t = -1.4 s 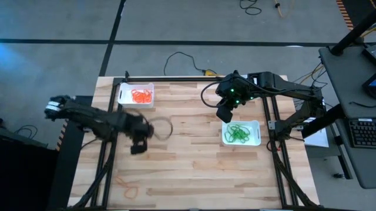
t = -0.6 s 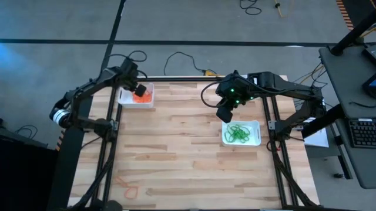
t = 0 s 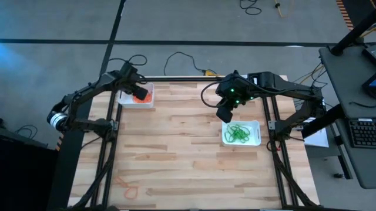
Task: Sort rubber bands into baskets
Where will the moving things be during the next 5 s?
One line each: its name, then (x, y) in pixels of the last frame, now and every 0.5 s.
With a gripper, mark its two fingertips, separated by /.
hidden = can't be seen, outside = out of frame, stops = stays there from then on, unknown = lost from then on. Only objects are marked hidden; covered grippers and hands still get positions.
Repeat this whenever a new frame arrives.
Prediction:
orange rubber band: (121, 182) hidden hidden hidden hidden hidden (129, 184) hidden hidden hidden hidden
robot's left gripper: (137, 91)/(139, 92) (145, 104)/(151, 108) (141, 147)/(143, 156) (123, 177)/(122, 187) (125, 179)/(123, 188) (125, 182)/(125, 182) (137, 164)/(137, 164) (131, 175)/(130, 179) (132, 182)/(131, 185) (132, 184)/(132, 184) (147, 157)/(147, 157)

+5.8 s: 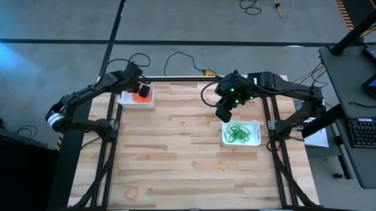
orange rubber band: (131, 193) (131, 193) (131, 193) (131, 193) (131, 193) (131, 193) hidden hidden (142, 94) hidden hidden
robot's left gripper: (137, 86)/(137, 86) (135, 91)/(136, 91) (141, 95)/(146, 100) (139, 130)/(140, 139) (130, 176)/(128, 187) (131, 184)/(130, 192) (142, 179)/(142, 179) (150, 122)/(150, 122) (137, 86)/(137, 86) (138, 95)/(141, 96) (156, 95)/(159, 99)
robot's right gripper: (216, 106)/(216, 106) (216, 106)/(216, 106) (216, 106)/(216, 106) (216, 106)/(216, 106) (216, 106)/(216, 106) (216, 106)/(216, 106) (215, 106)/(215, 106) (211, 103)/(211, 103) (199, 95)/(199, 95) (192, 77)/(192, 77) (209, 95)/(209, 95)

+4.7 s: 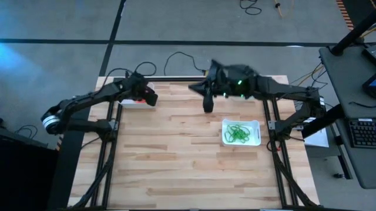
robot's left gripper: (148, 94)/(153, 96) (154, 97)/(156, 101) (154, 102)/(154, 108) (151, 115)/(150, 122) (147, 116)/(147, 123) (141, 116)/(140, 123) (144, 112)/(144, 118) (147, 115)/(148, 122) stops
robot's right gripper: (190, 85)/(190, 85) (224, 98)/(224, 98) (224, 106)/(224, 106) (233, 111)/(233, 111) (237, 117)/(237, 117) (241, 120)/(241, 120) (240, 120)/(240, 120) (238, 123)/(238, 123) (239, 125)/(239, 125) (236, 129)/(236, 128) (236, 129)/(236, 128)

